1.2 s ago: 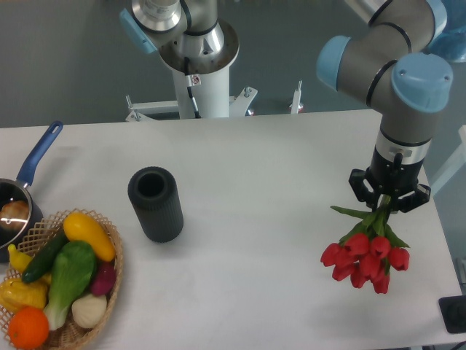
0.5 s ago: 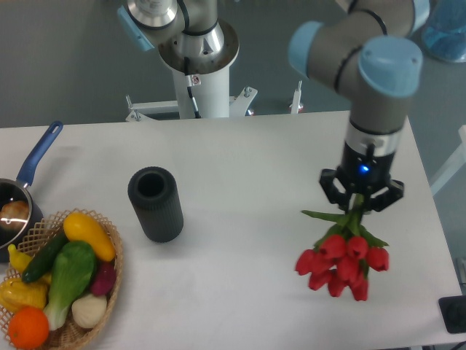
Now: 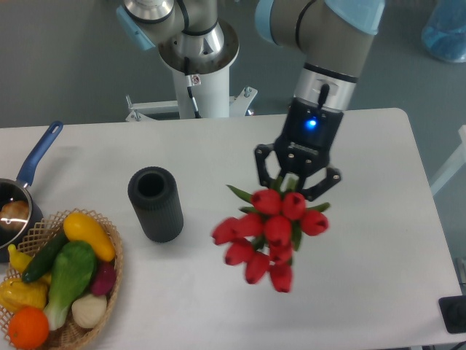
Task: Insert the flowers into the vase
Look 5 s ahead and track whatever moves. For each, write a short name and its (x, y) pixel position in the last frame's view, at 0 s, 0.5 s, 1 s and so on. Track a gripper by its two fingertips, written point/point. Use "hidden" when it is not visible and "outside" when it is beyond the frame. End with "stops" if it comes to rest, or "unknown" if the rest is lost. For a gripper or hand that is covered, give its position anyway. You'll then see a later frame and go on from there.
red tulip bouquet: (271, 230) (203, 178) (170, 132) (154, 123) (143, 124) (143, 141) (146, 153) (148, 165) (145, 169) (151, 175) (151, 174)
gripper: (281, 214)/(281, 214) (197, 187)/(197, 187) (160, 159)/(160, 159) (141, 142)/(141, 142) (141, 156)/(141, 156) (140, 168)/(140, 168) (144, 181)/(144, 180) (149, 187)/(146, 183) (158, 198)/(139, 171) (168, 202)/(144, 168) (188, 203)/(161, 171)

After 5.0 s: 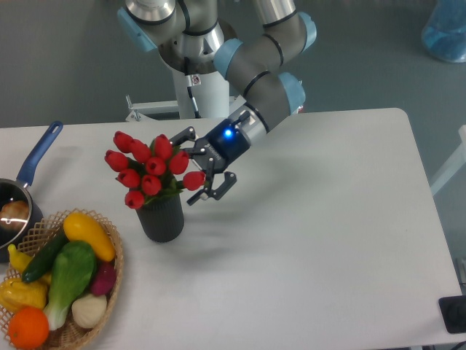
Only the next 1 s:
gripper: (188, 203)/(161, 171) (213, 195)/(182, 165) (295, 199)/(255, 175)

